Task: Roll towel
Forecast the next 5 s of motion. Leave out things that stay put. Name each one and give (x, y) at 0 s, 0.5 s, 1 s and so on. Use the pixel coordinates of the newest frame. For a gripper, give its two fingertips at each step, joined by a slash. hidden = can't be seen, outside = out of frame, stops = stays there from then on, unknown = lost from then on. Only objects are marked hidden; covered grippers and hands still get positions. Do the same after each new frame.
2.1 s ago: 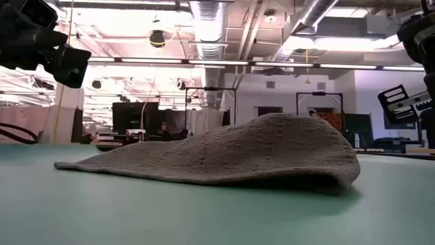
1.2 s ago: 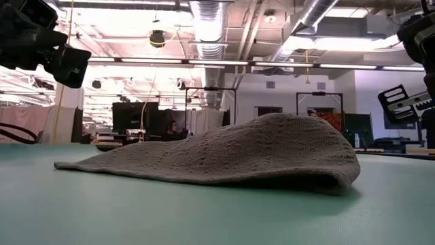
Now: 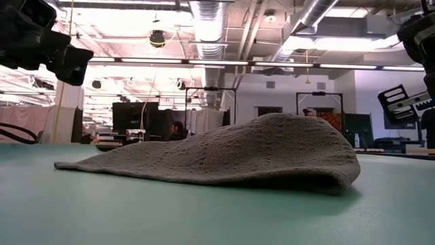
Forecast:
grey-brown knitted towel: (243, 154) (243, 154) (243, 154) (243, 154) (243, 154) (244, 154) (241, 146) (229, 121) (191, 110) (151, 107) (137, 109)
robot's left gripper: (90, 52)/(71, 39) (103, 41)/(92, 21) (116, 52)/(111, 35) (149, 79)/(145, 70) (178, 130)/(181, 131) (179, 151)/(180, 153) (178, 152)/(178, 152) (201, 7)/(201, 7) outside outside outside
robot's right gripper: outside outside (388, 20)/(384, 20) (368, 19)/(363, 21) (324, 36)/(320, 39) (304, 56)/(296, 60) (317, 47)/(306, 53) outside/(353, 10) (337, 4)/(325, 15) (295, 83)/(291, 86) (283, 122)/(286, 126)

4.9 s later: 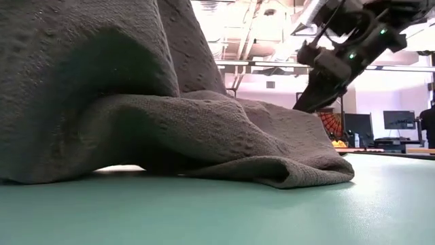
grey-brown knitted towel: (136, 109) (142, 107) (177, 88) (219, 66) (222, 83) (215, 111) (207, 138) (204, 142) (217, 133) (230, 126) (237, 127)
robot's left gripper: outside outside outside outside outside outside (131, 37)/(131, 37) (106, 88)/(106, 88) (129, 65)/(129, 65) (171, 0)/(171, 0) (174, 34)/(174, 34)
robot's right gripper: (286, 117)/(289, 121) (265, 103)/(265, 104) outside outside outside (316, 85)/(316, 86) (364, 97)/(361, 103) (373, 101)/(365, 110) (331, 90)/(329, 93) (311, 60)/(310, 65) (373, 126)/(365, 129)

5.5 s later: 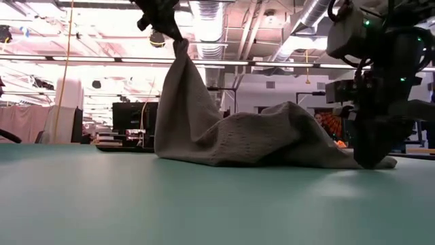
grey-brown knitted towel: (243, 129) (253, 103) (222, 44) (239, 132) (242, 138) (245, 144) (246, 146) (246, 146) (241, 144) (194, 99) (185, 99)
robot's left gripper: (180, 37)/(180, 37) outside outside (148, 68)/(148, 68) (124, 109)/(124, 112) (151, 85)/(151, 85) (223, 130)/(213, 136) (214, 159)/(207, 160) (212, 126)/(212, 126) outside outside
robot's right gripper: (361, 178)/(352, 174) (350, 62)/(349, 62) outside (312, 97)/(312, 97) (310, 115)/(310, 115) (308, 112)/(308, 112) (308, 112)/(308, 112) (308, 112)/(308, 112) (316, 116)/(316, 116) (369, 111)/(369, 112) (357, 52)/(357, 53)

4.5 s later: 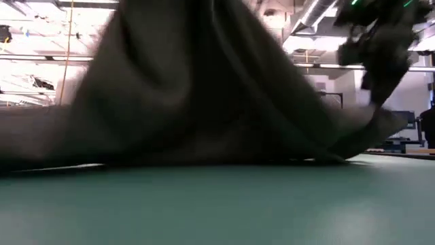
grey-brown knitted towel: (194, 99) (185, 99) (148, 124) (146, 126) (145, 128) (144, 129) (170, 125) (191, 119) (199, 140) (207, 147) (207, 147)
robot's left gripper: outside outside (138, 19)/(138, 19) (133, 28)/(133, 28) (133, 28)/(133, 28) (132, 28)/(132, 28) (123, 32)/(123, 32) (65, 38)/(65, 38) (41, 81)/(37, 80) (16, 90)/outside (80, 118)/(64, 118)
robot's right gripper: (369, 111)/(369, 112) (357, 52)/(357, 53) (306, 109)/(308, 113) (321, 78)/(318, 86) (317, 134)/(312, 132) (309, 169)/(307, 161) (342, 112)/(341, 112) (396, 76)/(396, 76) (397, 83)/(397, 83) (401, 84)/(401, 84) (397, 83)/(397, 83)

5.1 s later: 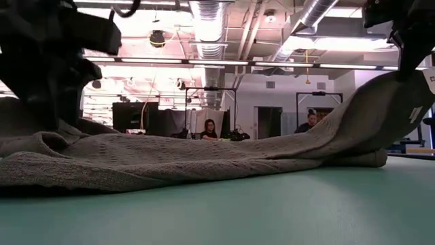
grey-brown knitted towel: (207, 147) (209, 148) (209, 147) (211, 102) (217, 76) hidden (213, 122) (211, 128) (186, 129) (188, 135) (201, 148)
robot's left gripper: (76, 127)/(60, 127) (78, 140)/(64, 142) (80, 118)/(80, 118) outside outside outside (118, 22)/(118, 22) (99, 39)/(99, 39) (95, 33)/(95, 33) (80, 40)/(80, 40) (29, 84)/(29, 84)
robot's right gripper: (398, 83)/(398, 83) (399, 83)/(399, 83) (400, 81)/(399, 81) outside outside outside (345, 57)/(345, 57) (341, 68)/(341, 68) (313, 74)/(313, 74) (329, 101)/(329, 101) (371, 99)/(370, 99)

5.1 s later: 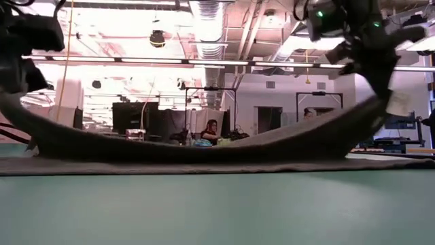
grey-brown knitted towel: (204, 151) (207, 149) (212, 158) (213, 158) (214, 158) (216, 159) (217, 160) stops
robot's left gripper: (19, 90)/(19, 90) (14, 86)/(14, 86) outside outside outside outside outside outside outside (24, 138)/(18, 134) (24, 165)/(23, 167)
robot's right gripper: (384, 102)/(384, 103) (414, 123)/(413, 123) (431, 122)/(430, 122) (434, 116)/(433, 116) outside outside outside outside outside/(426, 115) (375, 124)/(364, 125) (361, 158)/(355, 158)

